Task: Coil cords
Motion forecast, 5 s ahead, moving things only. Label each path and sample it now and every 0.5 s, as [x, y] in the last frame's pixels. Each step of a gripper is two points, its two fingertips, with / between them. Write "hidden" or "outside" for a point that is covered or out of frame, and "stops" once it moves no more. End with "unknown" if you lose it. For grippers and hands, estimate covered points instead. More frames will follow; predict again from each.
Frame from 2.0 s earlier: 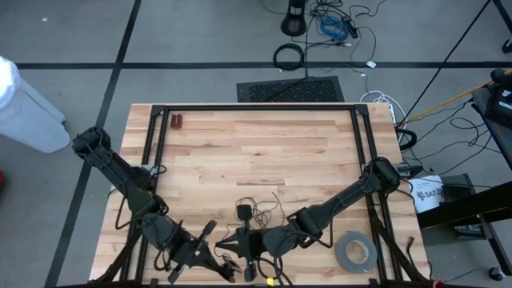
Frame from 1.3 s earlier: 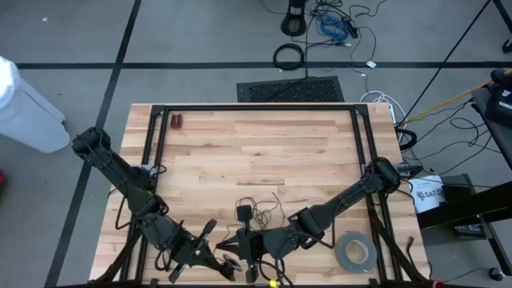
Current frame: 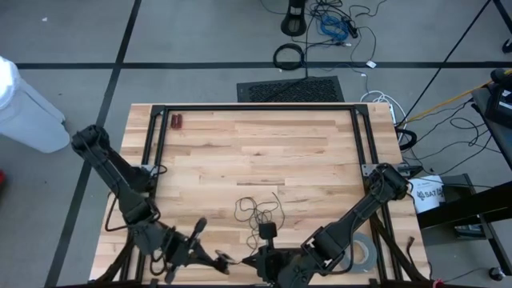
black wire spool: [223, 262] [217, 256] [216, 256] [211, 262] [211, 262] [217, 256] [214, 255] [208, 253] [208, 251] [208, 250] [215, 249]
robot's left gripper: [213, 265]/[213, 265] [209, 257]/[209, 257] [206, 260]/[206, 260] [202, 266]/[202, 266] [202, 266]/[202, 266] [207, 260]/[207, 260] [205, 258]/[205, 258] [198, 257]/[198, 257] [198, 255]/[198, 255] [198, 255]/[198, 255] [206, 248]/[206, 248]
robot's right gripper: [244, 260]/[244, 260] [246, 265]/[246, 265] [242, 264]/[242, 264] [244, 268]/[243, 264] [254, 274]/[253, 269] [247, 261]/[247, 255] [251, 236]/[251, 232] [257, 220]/[256, 216] [254, 235]/[251, 225] [249, 234]/[246, 225] [246, 229]/[246, 229]

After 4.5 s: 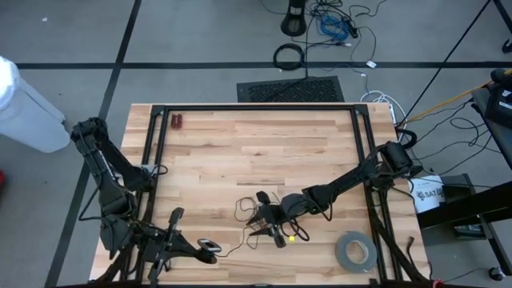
black wire spool: [208, 250] [215, 249] [222, 255] [230, 264] [238, 274] [244, 272] [247, 264] [249, 260] [239, 251] [230, 244] [226, 245]
robot's left gripper: [198, 255]/[198, 255] [206, 248]/[206, 248] [213, 267]/[213, 267] [213, 282]/[213, 282] [224, 280]/[224, 280] [233, 271]/[233, 271] [236, 267]/[236, 267] [238, 261]/[238, 261] [229, 253]/[229, 253] [220, 246]/[220, 246] [216, 250]/[216, 250]
robot's right gripper: [249, 234]/[246, 225] [246, 229]/[246, 229] [241, 230]/[241, 230] [231, 225]/[231, 225] [231, 228]/[231, 228] [239, 230]/[239, 230] [242, 237]/[242, 237] [248, 239]/[248, 239] [256, 239]/[256, 238] [268, 238]/[268, 232] [266, 262]/[266, 256]

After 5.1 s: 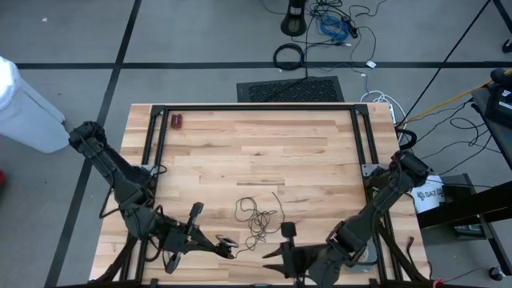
black wire spool: [226, 246] [226, 246] [225, 244] [224, 241] [222, 243] [220, 246] [218, 249] [219, 249] [220, 249] [220, 256] [219, 266]
robot's left gripper: [216, 250]/[216, 250] [216, 250]/[216, 250] [215, 246]/[215, 246] [215, 246]/[215, 246] [208, 254]/[208, 254] [209, 254]/[209, 254] [209, 253]/[209, 253] [209, 253]/[209, 253] [209, 253]/[209, 253] [212, 264]/[212, 264] [208, 271]/[208, 271]
robot's right gripper: [263, 264]/[263, 257] [251, 251]/[250, 239] [250, 251]/[248, 240] [249, 247]/[247, 239] [252, 248]/[252, 248] [257, 250]/[255, 245] [254, 256]/[250, 248] [253, 256]/[252, 255] [248, 253]/[248, 253] [236, 244]/[236, 244] [230, 229]/[230, 229]

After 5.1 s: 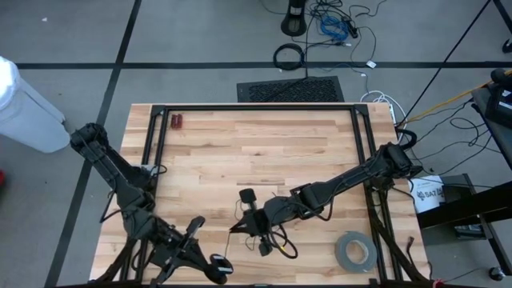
black wire spool: [219, 268] [222, 271] [224, 273] [225, 274] [226, 275] [229, 274] [236, 270] [240, 258] [239, 241] [239, 234] [237, 219]
robot's left gripper: [208, 272]/[208, 272] [214, 274]/[214, 274] [213, 275]/[213, 275] [215, 276]/[215, 276] [215, 278]/[215, 278] [215, 279]/[215, 279] [226, 271]/[226, 271] [231, 259]/[231, 259] [232, 242]/[232, 242] [233, 235]/[233, 235] [231, 223]/[231, 223]
robot's right gripper: [230, 230]/[230, 230] [231, 238]/[231, 238] [231, 239]/[231, 239] [231, 238]/[231, 238] [233, 240]/[233, 240] [228, 243]/[228, 243] [226, 241]/[226, 241] [234, 237]/[234, 237] [241, 234]/[241, 234] [248, 231]/[248, 231] [250, 230]/[250, 230]

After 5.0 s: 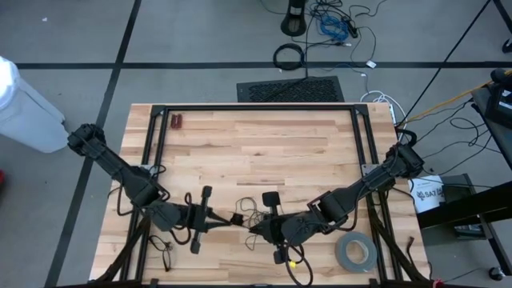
black wire spool: [237, 219] [233, 224] [230, 228] [227, 230] [223, 232] stops
robot's left gripper: [231, 223]/[231, 223] [228, 232]/[228, 232] [224, 234]/[224, 234] [212, 237]/[212, 237] [212, 237]/[212, 237] [212, 237]/[212, 237] [212, 237]/[212, 237] [212, 237]/[212, 237] [212, 237]/[212, 237] [212, 237]/[212, 237] [215, 241]/[215, 241]

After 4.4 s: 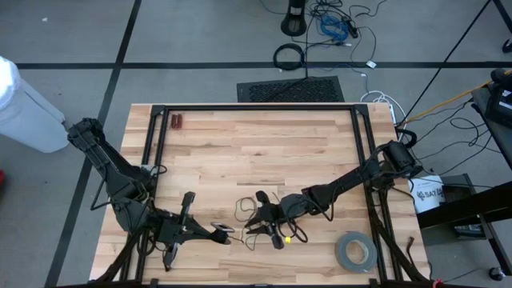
black wire spool: [221, 233] [222, 234] [223, 235] [224, 236] [224, 236] [224, 236] [224, 236] [223, 237] [223, 239] [221, 243] [224, 248]
robot's left gripper: [212, 237]/[212, 237] [215, 240]/[215, 240] [215, 241]/[215, 241] [215, 241]/[215, 241] [215, 241]/[215, 241] [215, 241]/[215, 241] [215, 241]/[215, 241] [214, 242]/[214, 242] [214, 243]/[214, 243] [212, 246]/[212, 246] [213, 248]/[213, 248]
robot's right gripper: [246, 233]/[245, 228] [244, 228]/[243, 226] [243, 226]/[243, 226] [243, 230]/[243, 230] [243, 230]/[243, 230] [247, 238]/[244, 232] [242, 242]/[239, 235] [243, 242]/[240, 236] [245, 243]/[242, 236] [245, 238]/[244, 236] [240, 232]/[240, 232]

